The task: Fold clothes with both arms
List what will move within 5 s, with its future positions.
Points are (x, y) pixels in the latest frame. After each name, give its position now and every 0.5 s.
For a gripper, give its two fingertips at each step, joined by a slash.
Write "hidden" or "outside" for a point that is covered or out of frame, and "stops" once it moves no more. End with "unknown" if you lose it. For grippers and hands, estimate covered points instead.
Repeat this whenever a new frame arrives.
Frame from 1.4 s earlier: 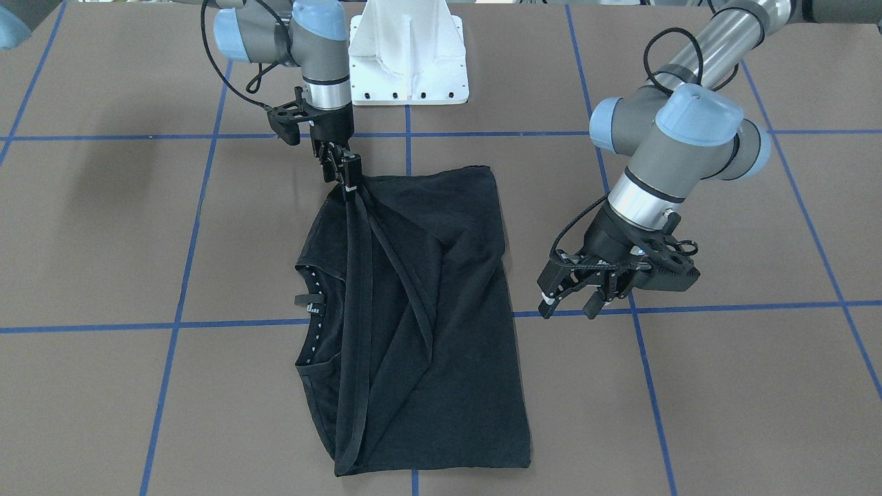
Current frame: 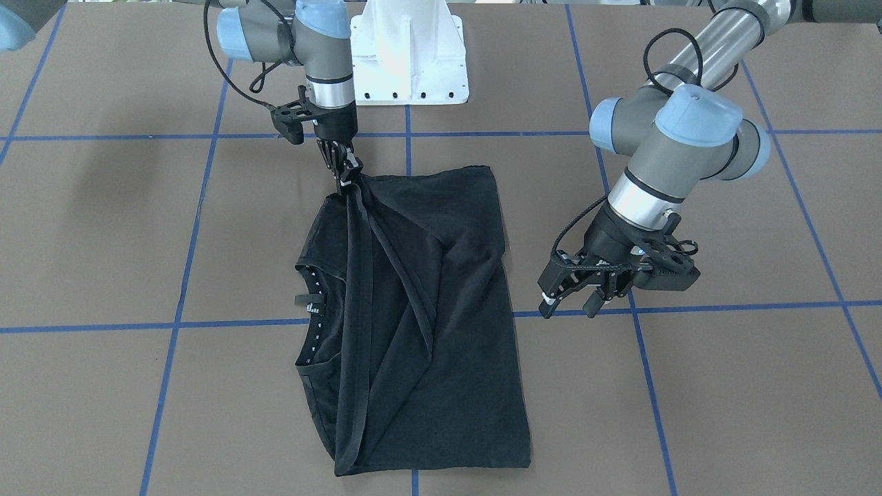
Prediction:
robot's left gripper: (585, 316)/(544, 315) (584, 315)/(543, 315) (580, 302)/(541, 303) (581, 293)/(543, 293) stops
robot's right gripper: (346, 196)/(343, 193) (345, 191)/(345, 191) (335, 180)/(334, 180) (336, 180)/(335, 179) (340, 189)/(331, 180) (353, 200)/(337, 184) (354, 201)/(338, 185) (353, 199)/(338, 184) stops

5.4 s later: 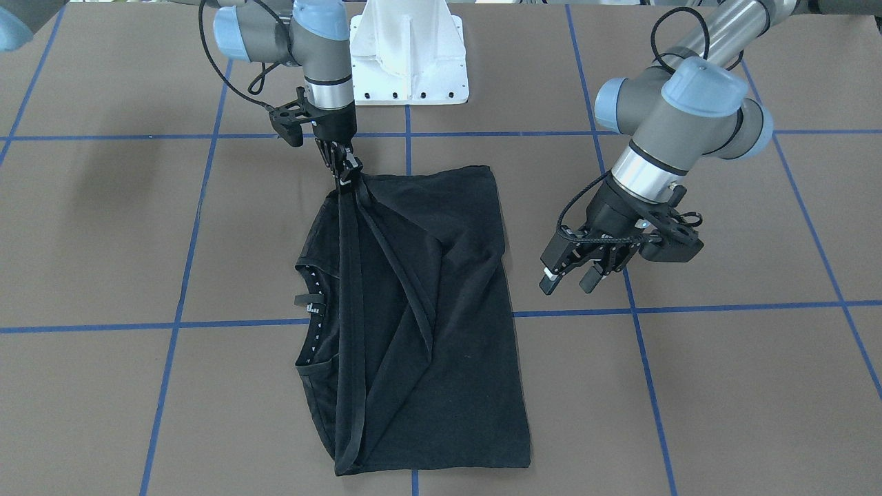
black t-shirt: (416, 321) (413, 315) (410, 311) (408, 309) (408, 308) (408, 308) (405, 294) (400, 265) (399, 261) (404, 282) (407, 299)
robot's left gripper: (582, 291)/(544, 292) (560, 257)/(527, 259) (510, 198)/(485, 200) (498, 176)/(476, 180) (487, 165)/(468, 168) (481, 161)/(467, 163) (472, 155)/(471, 155) (461, 110)/(460, 110) (467, 102)/(466, 102) (488, 191)/(487, 191) (509, 280)/(508, 280)
robot's right gripper: (344, 193)/(343, 192) (338, 179)/(337, 178) (333, 175)/(332, 174) (330, 173)/(329, 172) (331, 172)/(330, 171) (332, 172)/(331, 171) (332, 172)/(331, 171) (316, 153)/(315, 152) (295, 123)/(294, 122) (300, 192)/(299, 190) (323, 301)/(322, 300)

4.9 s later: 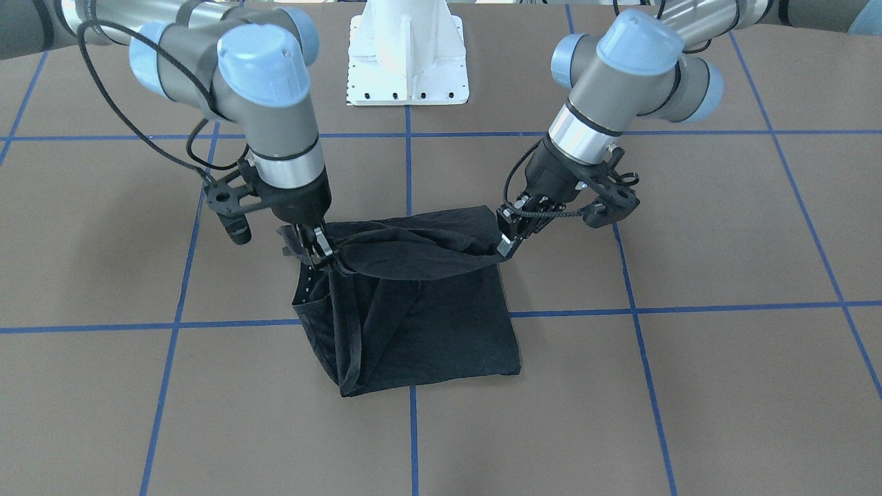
robot's left gripper: (504, 255)/(503, 255) (534, 365)/(529, 367) (577, 393)/(540, 412) (643, 348)/(596, 347) (803, 294)/(741, 277) outside outside outside outside outside outside
robot's right gripper: (318, 267)/(317, 265) (337, 394)/(329, 383) (361, 447)/(325, 406) (261, 427)/(219, 392) (60, 352)/(0, 343) outside outside outside outside outside outside

